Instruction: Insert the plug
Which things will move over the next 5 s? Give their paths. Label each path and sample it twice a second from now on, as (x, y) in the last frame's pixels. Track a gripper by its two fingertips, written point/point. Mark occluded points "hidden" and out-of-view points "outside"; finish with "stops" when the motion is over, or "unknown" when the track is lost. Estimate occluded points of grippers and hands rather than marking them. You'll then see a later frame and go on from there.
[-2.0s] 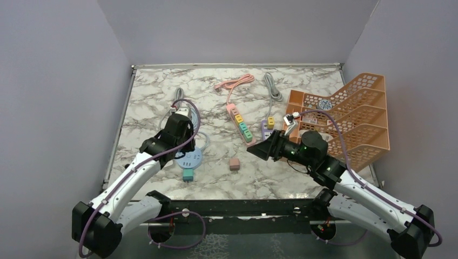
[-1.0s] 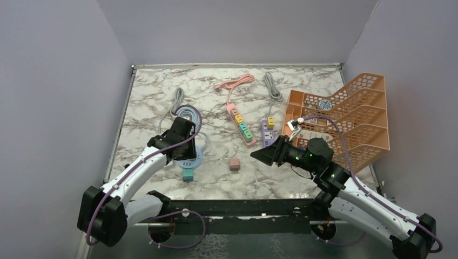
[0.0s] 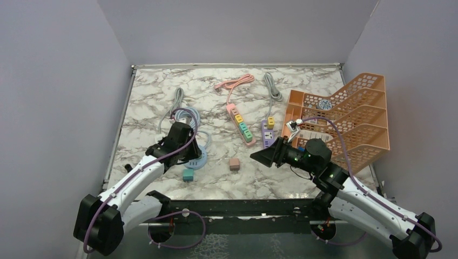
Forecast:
round blue power socket: (195, 158) (203, 159) (203, 159) (203, 159) (203, 159) (204, 157) (206, 155) stops
green plug: hidden (205, 153) hidden hidden hidden hidden hidden hidden (213, 147) stops
robot's left gripper: (196, 154)/(201, 153) (203, 152)/(207, 150) (203, 153)/(209, 153) (202, 149)/(207, 148) (203, 152)/(209, 150) (204, 152)/(210, 151) (208, 151)/(213, 150) (211, 146)/(217, 145) (209, 142)/(221, 141) (207, 141)/(220, 140) (204, 132)/(219, 130)
robot's right gripper: (251, 155)/(257, 153) (252, 155)/(258, 153) (252, 155)/(258, 153) (252, 155)/(258, 154) (252, 155)/(258, 153) (252, 155)/(258, 153) (253, 155)/(259, 153) (254, 155)/(262, 154) (258, 154)/(267, 153) (258, 154)/(267, 153) (247, 163)/(260, 160)

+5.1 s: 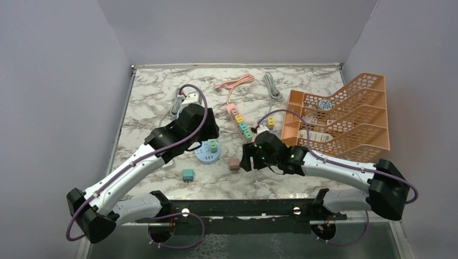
pink plug: (234, 165) (234, 165) hidden (234, 153) (234, 155) (234, 157) hidden hidden (196, 150) stops
robot's left gripper: (203, 130)/(218, 128) (201, 129)/(217, 127) (201, 133)/(217, 131) (207, 137)/(224, 137) (227, 148)/(239, 152) (233, 154)/(239, 155) (233, 155)/(237, 155) (200, 141)/(205, 140) (191, 144)/(197, 143) (195, 144)/(200, 143) (196, 147)/(201, 146)
robot's right gripper: (241, 164)/(254, 160) (228, 164)/(242, 159) (233, 167)/(242, 164) (234, 161)/(241, 155) (234, 160)/(238, 150) (234, 163)/(237, 153) (232, 166)/(238, 152) (239, 161)/(251, 145) (244, 161)/(255, 150) (243, 164)/(255, 155) (242, 166)/(253, 156)

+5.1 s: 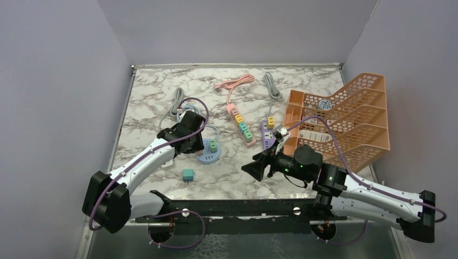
round blue power socket: (208, 152) (208, 152) (208, 151) (209, 150) (210, 149) (210, 150) (210, 153) (210, 152) (212, 147) (216, 144) (219, 144)
green plug: (213, 147) (213, 147) (214, 145) (214, 144) (215, 144) (215, 145) (215, 147) (215, 146) (217, 142) (221, 138) (225, 138)
pink plug: (199, 151) (200, 150) (201, 148) hidden hidden hidden (203, 152) (202, 150) (203, 147) hidden (212, 142)
robot's left gripper: (196, 147)/(201, 146) (196, 146)/(202, 145) (198, 144)/(203, 143) (199, 145)/(204, 144) (200, 146)/(205, 145) (201, 146)/(206, 145) (197, 149)/(206, 148) (200, 150)/(206, 149) (204, 146)/(209, 145) (208, 141)/(213, 140) (207, 144)/(218, 143)

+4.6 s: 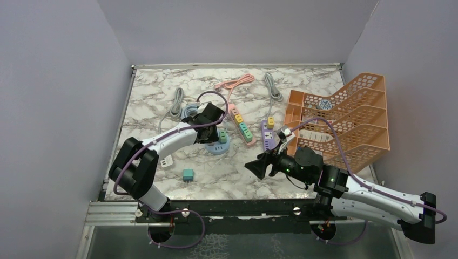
teal plug: (188, 175) (188, 175) (188, 175) (188, 175) (189, 175) (200, 165) (218, 147) (224, 142) (223, 141) (223, 142) (231, 144)
robot's left gripper: (210, 140)/(215, 140) (205, 144)/(218, 142) (189, 158)/(206, 154) (180, 172)/(199, 166) (184, 175)/(195, 172) (194, 164)/(202, 161) (218, 143)/(225, 140) (221, 141)/(227, 136) (219, 144)/(225, 139) (213, 138)/(229, 131) (217, 127)/(230, 136)
robot's right gripper: (246, 163)/(257, 155) (248, 164)/(260, 157) (245, 164)/(257, 160) (243, 164)/(256, 161) (244, 163)/(257, 160) (244, 163)/(257, 160) (232, 161)/(244, 155) (218, 148)/(229, 145) (218, 144)/(224, 143) (219, 145)/(223, 143) (235, 145)/(236, 141)

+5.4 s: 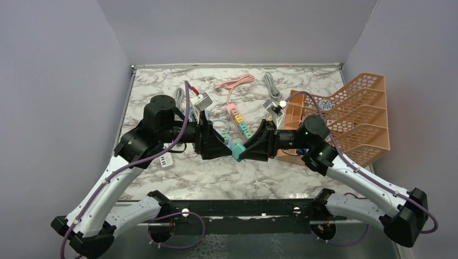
teal plug: (238, 152) (234, 153) (228, 149) (218, 137) hidden hidden (162, 140) stops
robot's left gripper: (225, 141)/(232, 152) (230, 148)/(233, 154) (230, 150)/(232, 153) (210, 133)/(215, 134) (170, 133)/(176, 132) (159, 136)/(164, 134) stops
robot's right gripper: (240, 154)/(239, 150) (235, 156)/(233, 152) (235, 159)/(232, 153) (240, 143)/(246, 134) (247, 149)/(255, 145) (247, 154)/(256, 152) (251, 157)/(263, 156) (258, 159)/(273, 158) stops

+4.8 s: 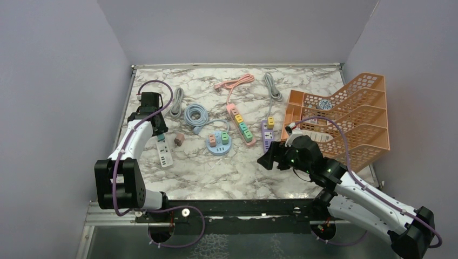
pink plug: (179, 140) (179, 140) (179, 140) (179, 140) (179, 140) (179, 140) (179, 140) (180, 141) (190, 137) (207, 129) (219, 130)
robot's left gripper: (158, 133)/(163, 131) (158, 135)/(163, 134) (158, 137)/(164, 135) (159, 138)/(164, 136) (165, 135)/(170, 133) (167, 128)/(177, 126) (177, 131)/(188, 130) (177, 138)/(188, 137) (182, 138)/(187, 137) (214, 117)/(219, 117) (238, 125)/(241, 128)
robot's right gripper: (258, 159)/(274, 158) (258, 159)/(274, 158) (258, 159)/(273, 158) (258, 160)/(273, 158) (258, 159)/(273, 158) (257, 159)/(273, 158) (257, 159)/(272, 157) (257, 158)/(272, 157) (257, 158)/(272, 157) (248, 153)/(259, 150) (242, 139)/(247, 132)

